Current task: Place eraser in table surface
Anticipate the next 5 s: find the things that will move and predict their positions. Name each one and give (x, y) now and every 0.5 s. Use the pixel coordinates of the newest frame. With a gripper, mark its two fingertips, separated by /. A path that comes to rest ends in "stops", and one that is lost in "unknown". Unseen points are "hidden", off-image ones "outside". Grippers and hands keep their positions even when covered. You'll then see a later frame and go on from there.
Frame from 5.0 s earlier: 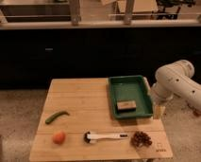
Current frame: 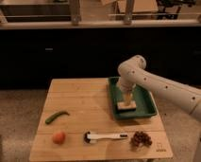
robot's right gripper: (124, 102)/(115, 84) (124, 102)/(115, 85) (125, 103)/(116, 86) (126, 104)/(118, 88) (125, 102)/(122, 95) (124, 100)/(123, 97) (125, 101)/(122, 96) (125, 100)/(123, 96) (126, 100)/(124, 95) (129, 104)/(124, 89) (129, 104)/(122, 87)

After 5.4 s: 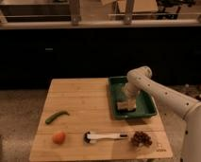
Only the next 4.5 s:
wooden block eraser: (127, 107) (127, 105) (127, 104) (127, 103) (128, 102) (128, 101) (128, 100) (128, 99) (129, 98) (129, 97)
robot's right gripper: (126, 106)/(119, 89) (125, 109)/(119, 92) (125, 107)/(122, 98) (125, 102)/(124, 101) (125, 101)/(124, 100) (126, 99)/(126, 98) (127, 98)/(126, 95) (127, 96)/(126, 94) (127, 95)/(127, 93) (127, 94)/(126, 91)

